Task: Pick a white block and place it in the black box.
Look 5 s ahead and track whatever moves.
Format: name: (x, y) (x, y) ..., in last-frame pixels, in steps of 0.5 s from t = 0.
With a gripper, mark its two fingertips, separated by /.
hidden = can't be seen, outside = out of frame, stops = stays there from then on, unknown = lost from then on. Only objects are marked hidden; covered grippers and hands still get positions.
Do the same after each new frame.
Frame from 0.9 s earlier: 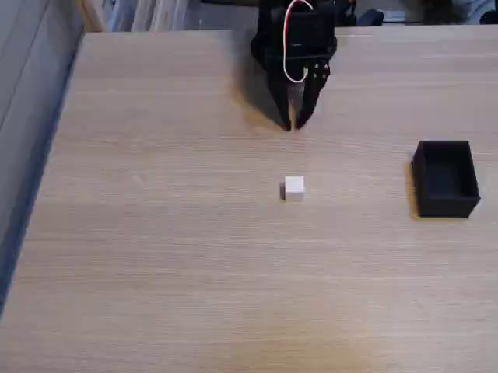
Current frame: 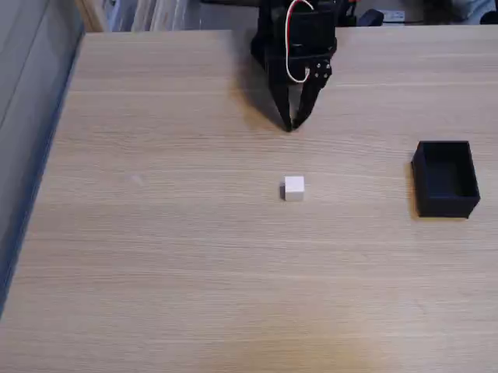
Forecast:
white block: (294, 188) (294, 188) (294, 188) (294, 188) (294, 188) (294, 188) (294, 188) (294, 188) (292, 188) (304, 178) (370, 124)
gripper: (293, 128)/(293, 128) (292, 128)/(292, 128) (290, 128)/(290, 128) (290, 128)/(290, 128) (292, 139)/(307, 139) (293, 156)/(322, 156) (282, 176)/(313, 177) (281, 189)/(313, 191) (283, 195)/(309, 197) (285, 185)/(299, 185) (356, 135)/(371, 132)

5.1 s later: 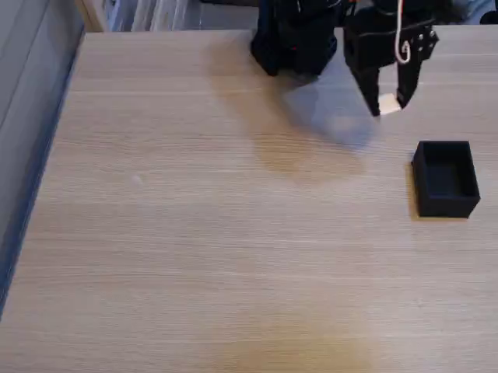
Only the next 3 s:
white block: (390, 107) (449, 111) (462, 134) (465, 146) (457, 173) (454, 184) (454, 184)
gripper: (378, 118)/(393, 114) (439, 120)/(454, 115) (455, 143)/(471, 139) (461, 145)/(492, 139) (427, 134)/(428, 134) (326, 146)/(326, 146) (300, 137)/(300, 137)

